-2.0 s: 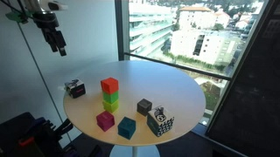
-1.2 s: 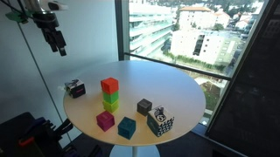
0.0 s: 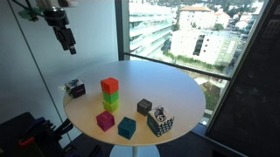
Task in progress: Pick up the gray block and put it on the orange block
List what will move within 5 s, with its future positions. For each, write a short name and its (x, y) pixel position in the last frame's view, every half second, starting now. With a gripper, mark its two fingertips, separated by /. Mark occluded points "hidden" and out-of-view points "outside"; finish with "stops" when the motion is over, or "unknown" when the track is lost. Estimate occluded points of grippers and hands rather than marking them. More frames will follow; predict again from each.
gripper: (74, 54)/(67, 51) (85, 51)/(79, 47) (94, 49)/(89, 45) (104, 53)/(96, 48) (110, 56)/(100, 51) (110, 56)/(100, 51) (110, 59)/(100, 53) (115, 63)/(106, 56) (124, 73)/(113, 65) (128, 88)/(115, 79) (128, 100)/(115, 89)

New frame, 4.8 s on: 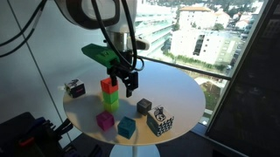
gripper: (128, 97)/(115, 87) (128, 100)/(115, 90) (128, 101)/(115, 91) (130, 101)/(118, 91) (134, 96)/(123, 88) (138, 97)/(127, 89) (143, 98)/(131, 90) (148, 100)/(136, 92) (150, 104)/(139, 96) (150, 107)/(138, 99) (150, 108)/(139, 101)

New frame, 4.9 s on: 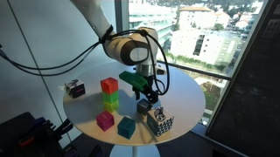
gray block: (144, 107) (145, 102) (145, 96) (144, 83) (137, 71) (129, 66) (124, 66) (121, 68) (118, 69) (113, 69) (108, 69)
gripper: (150, 108)/(138, 100) (148, 108)/(141, 104) (149, 98)/(142, 94) (149, 84)/(141, 80) (141, 70)/(133, 67) (133, 66)/(125, 63) (125, 67)/(117, 64) (122, 70)/(114, 67) (122, 70)/(114, 67) (119, 70)/(111, 67) (112, 69)/(105, 66)

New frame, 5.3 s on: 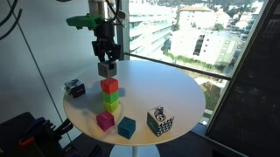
gray block: (107, 69) (108, 72) (108, 74) (108, 74) (108, 75) stops
gripper: (111, 70)/(104, 67) (112, 72)/(104, 70) (112, 74)/(105, 72) (112, 74)/(104, 72) (112, 75)/(105, 72) (113, 75)/(105, 73) (112, 75)/(105, 73) (114, 75)/(106, 73) (116, 74)/(104, 71) (115, 73)/(103, 69) (112, 70)/(99, 66)

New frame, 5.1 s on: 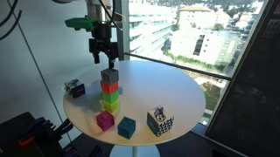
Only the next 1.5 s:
gripper: (111, 68)/(98, 64) (106, 62)/(92, 58) (101, 59)/(86, 54) (101, 50)/(85, 45)

